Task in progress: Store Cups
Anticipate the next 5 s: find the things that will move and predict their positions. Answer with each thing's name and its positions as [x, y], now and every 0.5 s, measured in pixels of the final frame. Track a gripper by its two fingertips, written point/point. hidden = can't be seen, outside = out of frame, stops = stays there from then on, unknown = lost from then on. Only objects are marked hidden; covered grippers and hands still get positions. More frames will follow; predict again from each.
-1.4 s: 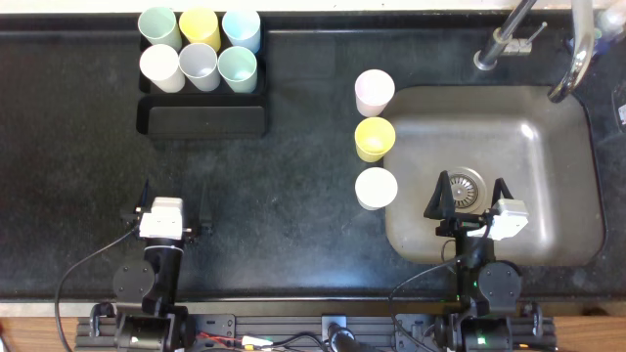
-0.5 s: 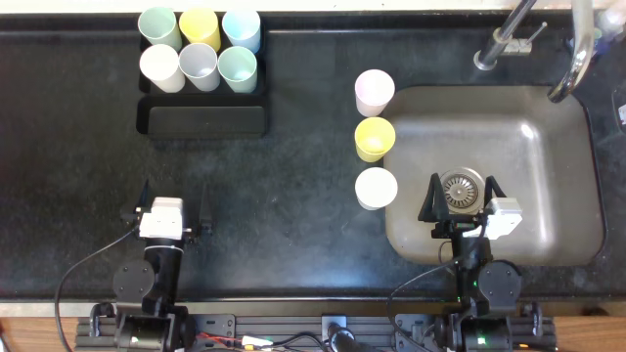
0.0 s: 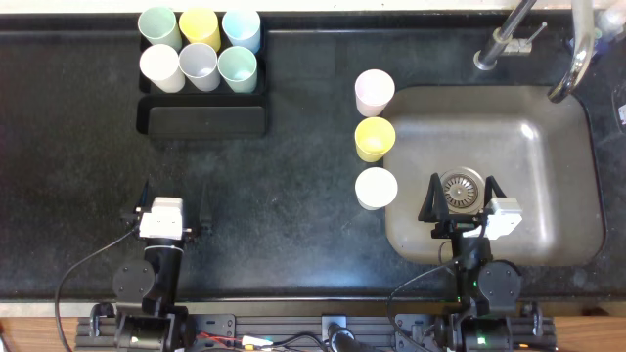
pink cup: [374, 93] [374, 93] [374, 93] [374, 93] [374, 93] [374, 93] [372, 92] [365, 90] [217, 22] [135, 95] [132, 110]
robot's left gripper: [148, 179]/[202, 184] [148, 154]/[205, 166] outside/[313, 7] [334, 55]/[382, 57] [324, 79]/[370, 76] [325, 85]/[371, 81] [325, 91]/[368, 87] [348, 87]/[349, 87] [178, 28]/[179, 27] [115, 112]/[116, 112] [118, 124]/[118, 123]

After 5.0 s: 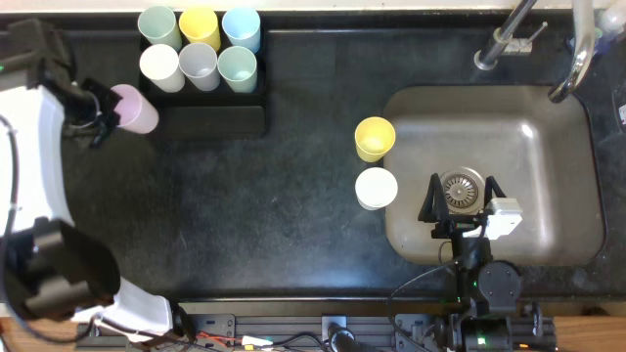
pink cup: [132, 110] [143, 110] [153, 110] stops
yellow cup: [375, 139] [375, 139] [375, 139] [375, 139] [375, 139] [375, 139] [375, 139] [375, 139] [373, 138] [336, 127] [251, 101]
robot's left gripper: [118, 124]/[118, 123] [139, 112]/[140, 111] [141, 121]/[142, 120] [139, 125]/[140, 124] [131, 135]/[157, 99] [191, 89]/[232, 56] [328, 118]/[377, 110] [333, 138]/[379, 129] [330, 144]/[363, 135] [347, 142]/[347, 142] [264, 108]/[265, 108]

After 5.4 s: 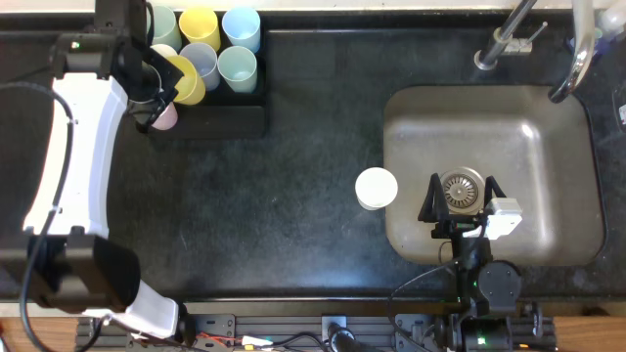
yellow cup: [182, 80] [190, 92] [194, 103] stops
robot's left gripper: [167, 99]/[168, 98] [176, 108]/[176, 108] [181, 117]/[181, 116] [184, 119]/[184, 119] [169, 136]/[198, 101] [106, 168]/[145, 120] [76, 235]/[132, 208] [146, 167]/[201, 174] [150, 178]/[203, 184] stops

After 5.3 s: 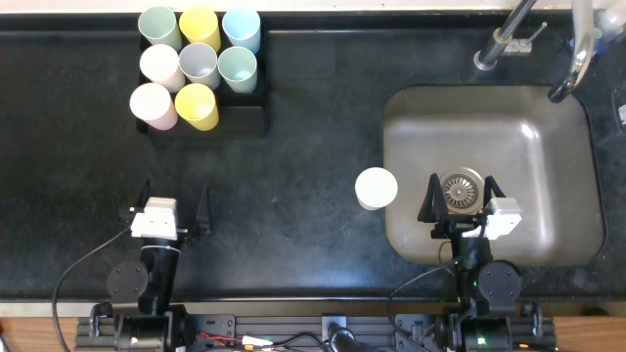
white cup: [376, 189] [376, 189] [376, 189] [376, 189] [383, 188] [359, 137] [311, 53] [275, 67] [241, 106] [239, 109] [244, 107]
robot's right gripper: [436, 175]/[487, 177] [437, 176]/[492, 178] [391, 176]/[441, 168] [390, 191]/[435, 177] [389, 188]/[427, 173] [401, 182]/[401, 182] [349, 43]/[349, 43] [258, 70]/[258, 70] [250, 103]/[250, 103] [261, 88]/[261, 88] [264, 97]/[264, 97]

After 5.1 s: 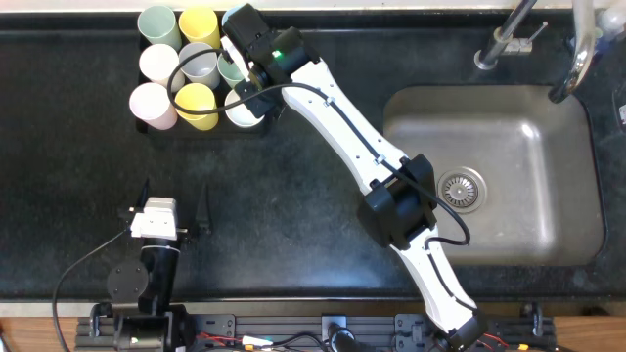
robot's right gripper: [263, 97]/[263, 97] [264, 101]/[264, 101] [264, 102]/[264, 102] [257, 110]/[273, 96] [244, 101]/[279, 70] outside [419, 105]/[479, 103] [496, 88]/[553, 111] [485, 140]/[535, 165] [483, 165]/[533, 189] [499, 175]/[547, 203]

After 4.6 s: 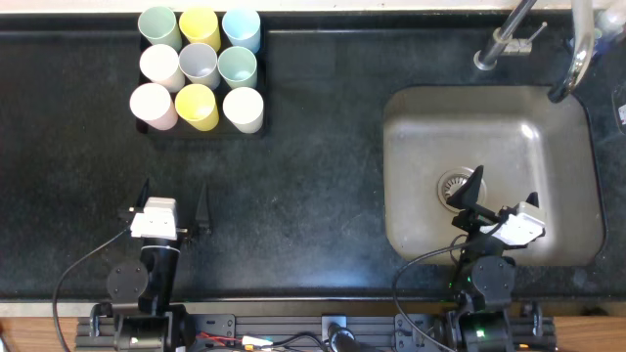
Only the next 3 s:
robot's right gripper: [482, 168]/[532, 192] [500, 175]/[548, 203] [500, 175]/[548, 203] [459, 172]/[509, 184] [434, 176]/[484, 177] stops

